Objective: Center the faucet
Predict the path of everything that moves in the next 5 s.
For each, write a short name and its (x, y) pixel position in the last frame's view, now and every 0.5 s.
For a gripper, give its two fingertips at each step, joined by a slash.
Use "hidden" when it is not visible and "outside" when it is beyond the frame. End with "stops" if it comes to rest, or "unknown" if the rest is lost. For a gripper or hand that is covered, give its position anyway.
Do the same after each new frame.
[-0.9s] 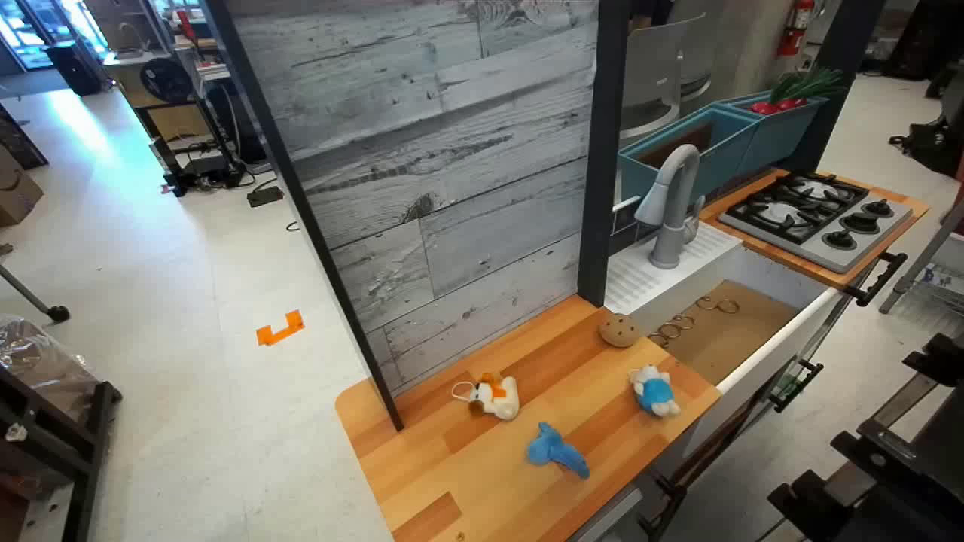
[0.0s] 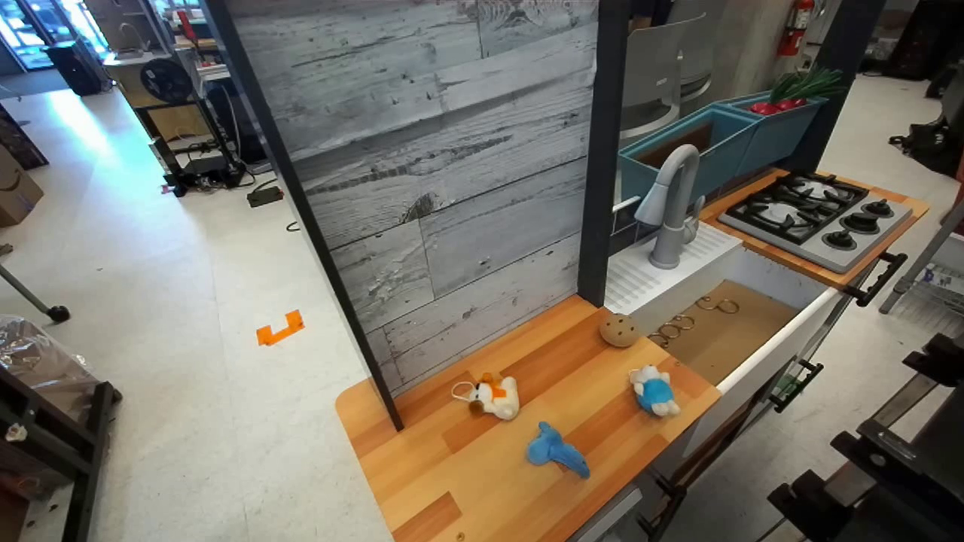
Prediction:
gray toy faucet: (670, 203) (670, 203) (670, 203) (670, 203) (670, 203) (670, 203) (670, 203) (671, 204) (672, 205) (679, 206) (697, 205)
black robot gripper: outside outside outside outside (684, 199)/(744, 173) (638, 210)/(698, 193) (630, 214)/(688, 203) (633, 220)/(688, 208) (637, 226)/(687, 213) (658, 232)/(706, 214) (711, 215)/(755, 200)

